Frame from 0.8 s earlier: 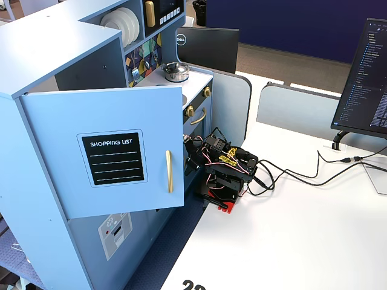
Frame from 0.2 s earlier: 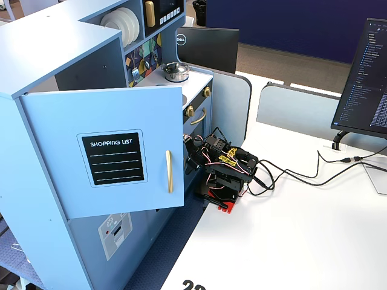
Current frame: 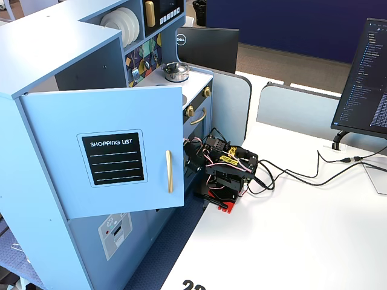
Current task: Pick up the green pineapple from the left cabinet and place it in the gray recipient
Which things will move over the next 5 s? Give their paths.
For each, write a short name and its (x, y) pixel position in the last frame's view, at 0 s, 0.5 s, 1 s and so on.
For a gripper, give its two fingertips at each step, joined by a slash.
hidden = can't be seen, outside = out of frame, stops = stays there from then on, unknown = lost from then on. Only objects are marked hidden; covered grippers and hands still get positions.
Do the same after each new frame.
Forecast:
green toy pineapple: hidden hidden hidden hidden hidden hidden hidden hidden (170, 80) (145, 76) hidden
black robot gripper: (183, 176)/(182, 175) (164, 169)/(164, 159) (156, 168)/(158, 157) (148, 167)/(151, 155) (140, 167)/(144, 155) (139, 164)/(142, 155) (152, 137)/(156, 129) (165, 110)/(169, 103) (162, 90)/(167, 83) (137, 84)/(143, 78) (139, 94)/(147, 86)

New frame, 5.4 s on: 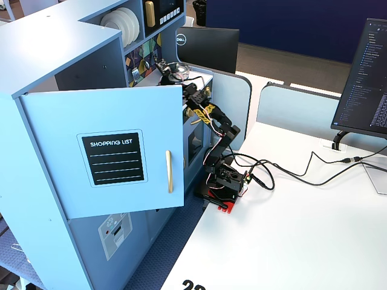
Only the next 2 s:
black robot gripper: (140, 101)/(150, 92) (187, 133)/(189, 129) (183, 172)/(182, 170) (186, 176)/(184, 174) (188, 174)/(187, 172)

